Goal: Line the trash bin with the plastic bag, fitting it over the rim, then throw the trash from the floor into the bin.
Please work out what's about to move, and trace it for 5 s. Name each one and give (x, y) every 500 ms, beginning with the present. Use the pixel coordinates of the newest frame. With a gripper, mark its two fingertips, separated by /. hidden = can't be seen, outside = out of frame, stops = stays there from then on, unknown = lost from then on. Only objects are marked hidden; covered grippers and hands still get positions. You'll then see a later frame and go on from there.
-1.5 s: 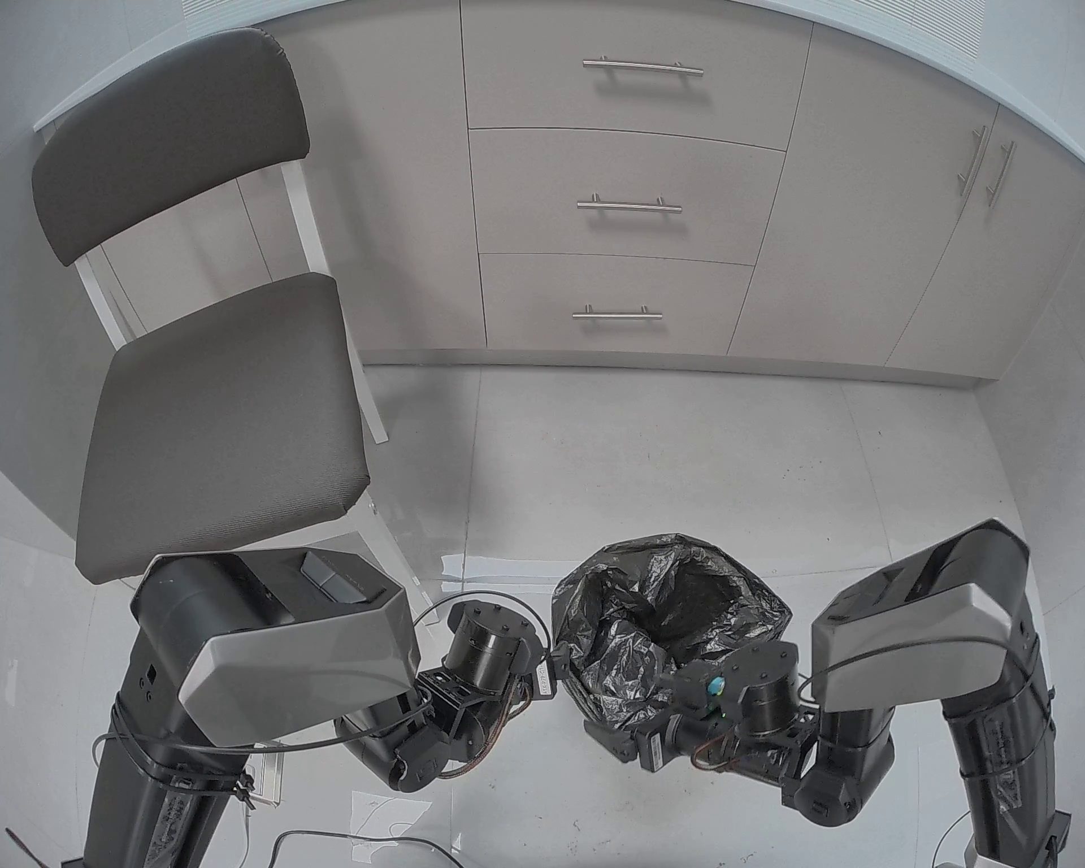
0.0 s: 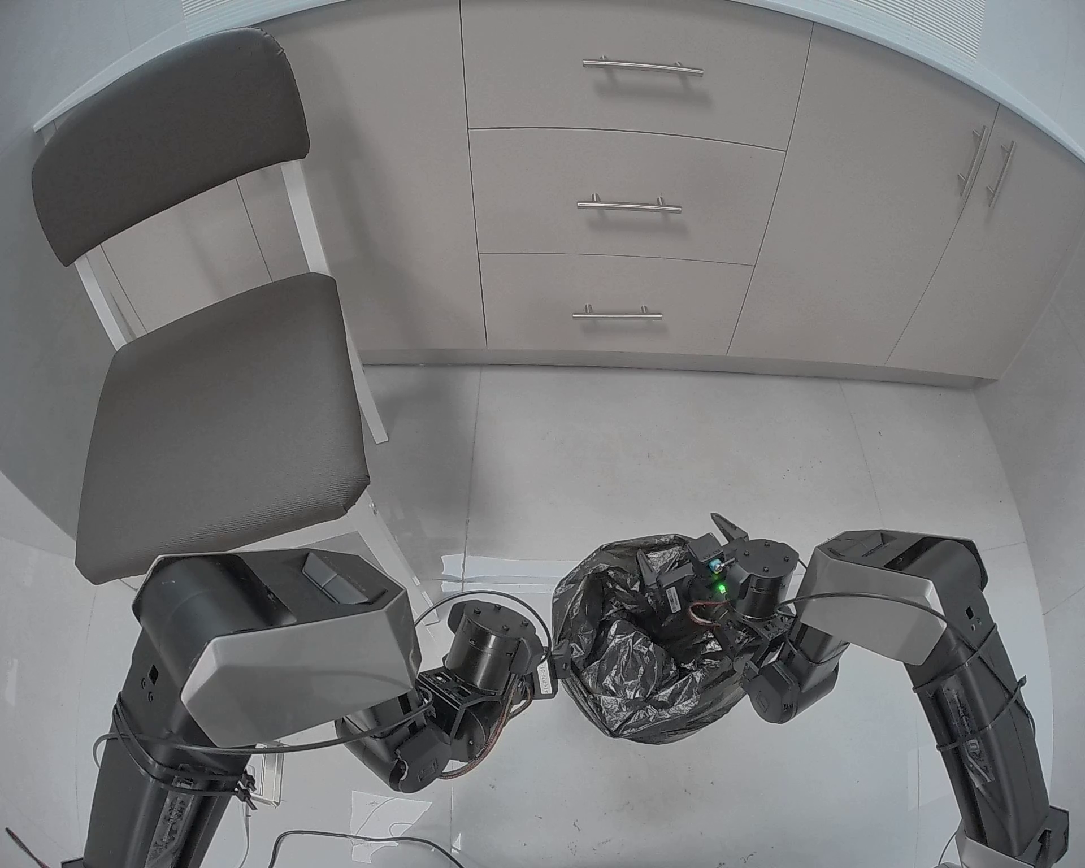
robot's right gripper: (645, 551)/(714, 518) (647, 563)/(713, 530) (647, 566)/(712, 533) (658, 546)/(728, 511) (727, 471)/(796, 447) (765, 442)/(828, 437) (756, 531)/(813, 519) (757, 615)/(811, 597) (747, 637)/(803, 625) (748, 664)/(804, 651) (734, 698)/(791, 686)

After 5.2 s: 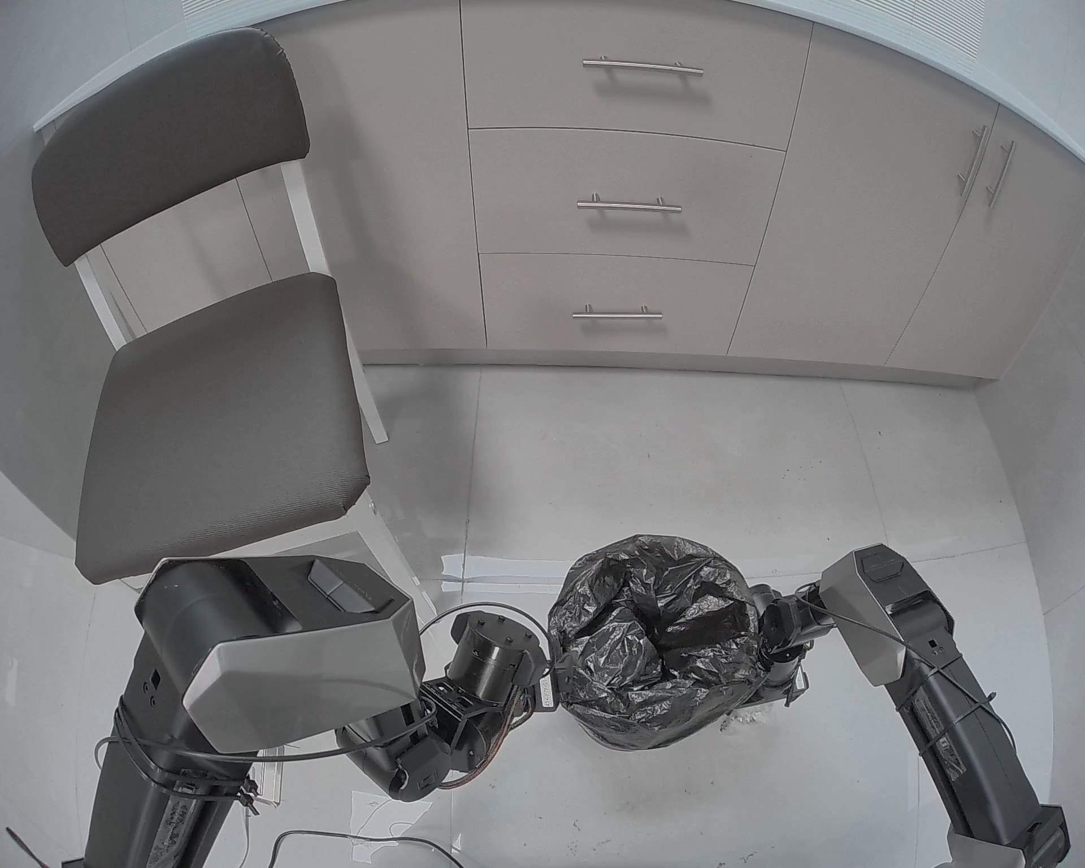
crumpled white tissue: (744, 710) (747, 716) (767, 725) (801, 735) (834, 670) (868, 554) (867, 470) (774, 468) (664, 520) (662, 591) (659, 626)
robot's left gripper: (484, 661)/(565, 659) (484, 661)/(565, 659) (486, 657)/(566, 656) (490, 660)/(572, 660) (461, 557)/(557, 557) (177, 414)/(283, 426) outside/(59, 555) (20, 711)/(92, 737) (21, 723)/(87, 740) (21, 721)/(92, 744) (27, 720)/(101, 750)
robot's right gripper: (734, 710)/(791, 697) (735, 714)/(786, 700) (759, 708)/(767, 706) (809, 753)/(819, 750) (850, 663)/(860, 662) (898, 523)/(908, 522) (894, 460)/(905, 458) (779, 452)/(792, 447) (668, 514)/(681, 507) (673, 582)/(685, 574) (667, 611)/(677, 604)

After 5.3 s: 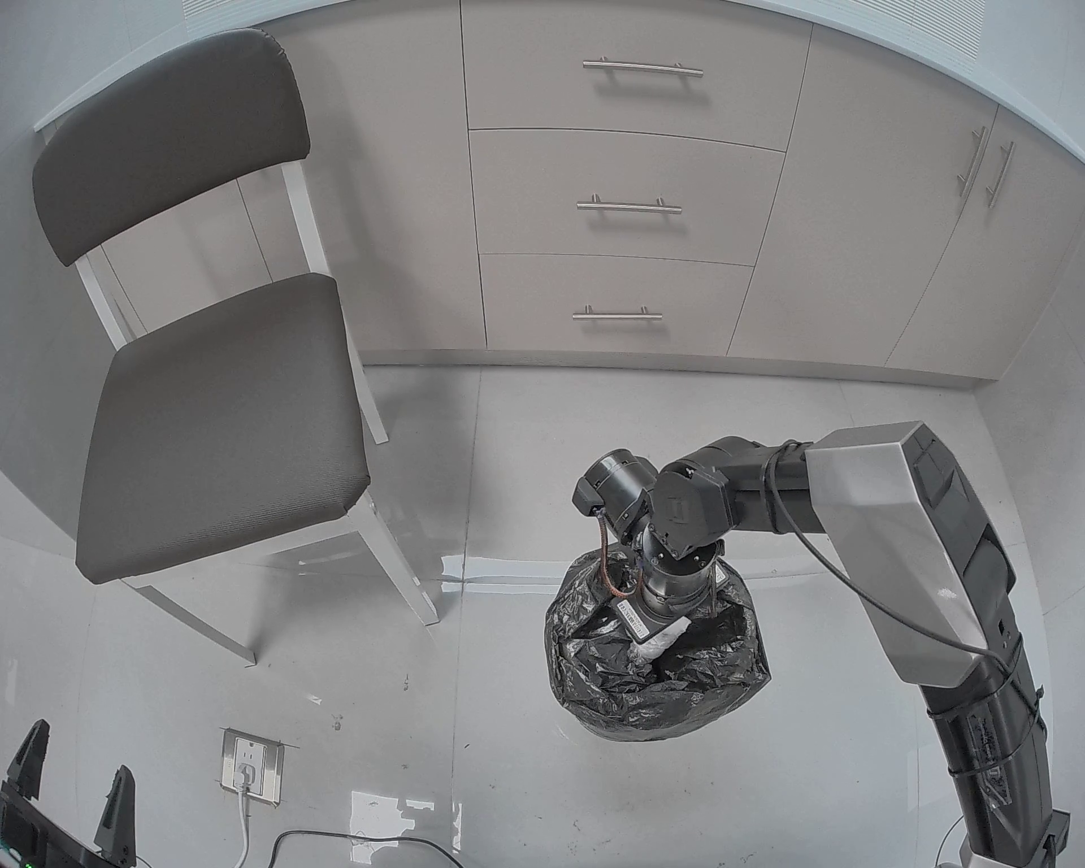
robot's right gripper: (662, 615)/(673, 608) (659, 614)/(663, 611) (661, 616)/(663, 615) (664, 602)/(665, 601) (651, 587)/(703, 551) (710, 500)/(786, 459) (938, 352)/(1008, 334) outside outside stops

